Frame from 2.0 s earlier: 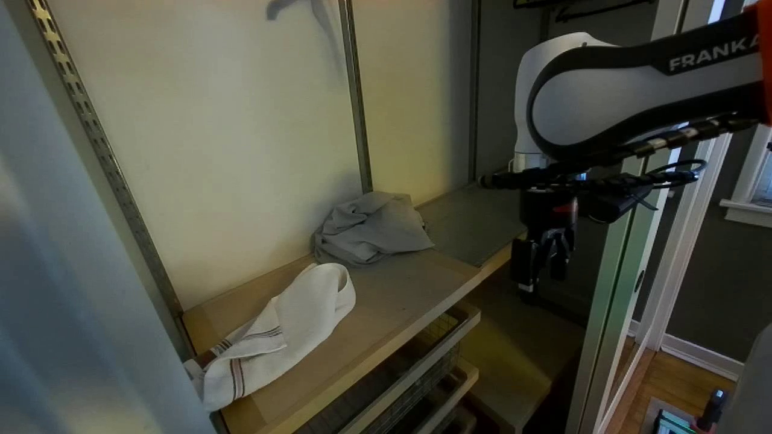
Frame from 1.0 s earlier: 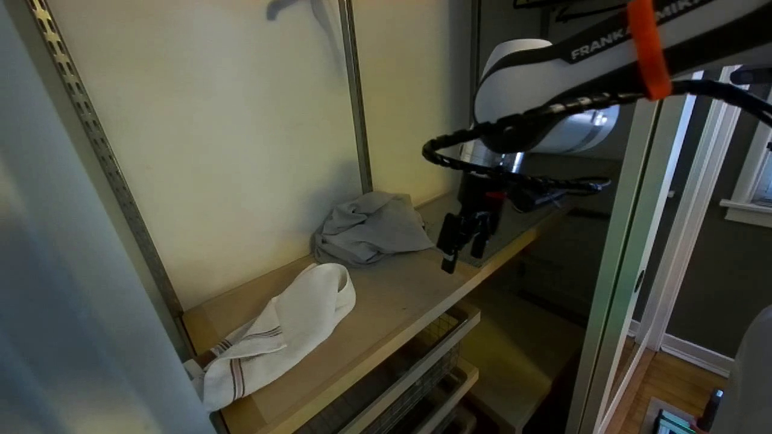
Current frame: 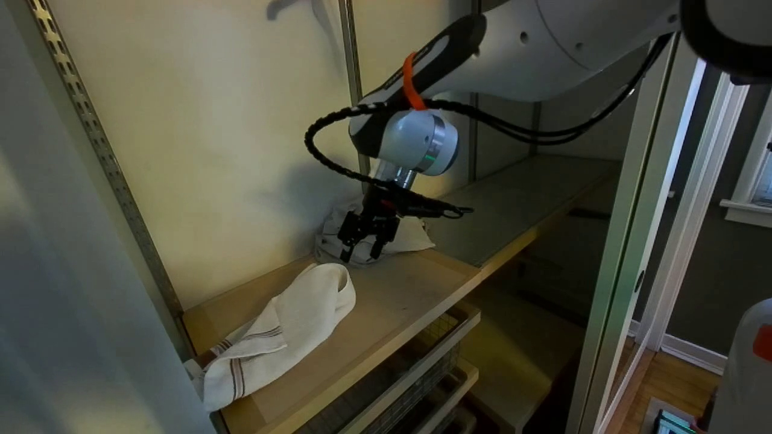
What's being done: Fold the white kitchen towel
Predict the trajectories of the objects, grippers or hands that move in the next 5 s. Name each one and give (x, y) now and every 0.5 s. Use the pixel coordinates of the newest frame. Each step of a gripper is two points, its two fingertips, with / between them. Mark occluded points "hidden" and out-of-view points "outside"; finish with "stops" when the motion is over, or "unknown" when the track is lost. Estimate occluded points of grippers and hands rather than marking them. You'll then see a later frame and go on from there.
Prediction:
white striped kitchen towel: (280, 335) (280, 335) (277, 338) (306, 314) (335, 291) (357, 273) (349, 275) (343, 281) (332, 292) stops
gripper: (372, 259)/(345, 263) (350, 280)/(324, 286) (333, 296)/(315, 302) (336, 294)/(328, 295) (373, 258)/(368, 260) (385, 224)/(381, 228) (362, 229)/(359, 234) (345, 262)/(341, 267) (326, 297)/(321, 301) (341, 289)/(328, 299) (362, 247)/(336, 262)

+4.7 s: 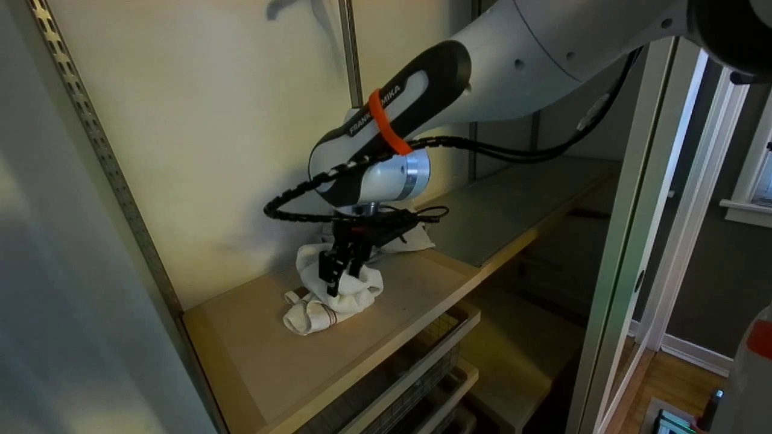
gripper: (352, 282)/(334, 295) (365, 233)/(342, 248) (359, 233)/(350, 253) (353, 230)/(349, 252) (329, 236)/(339, 260) (299, 257)/(320, 280) (307, 285)/(331, 302) (300, 296)/(322, 316) (299, 308)/(318, 329) (304, 292)/(319, 313) (334, 236)/(341, 251)

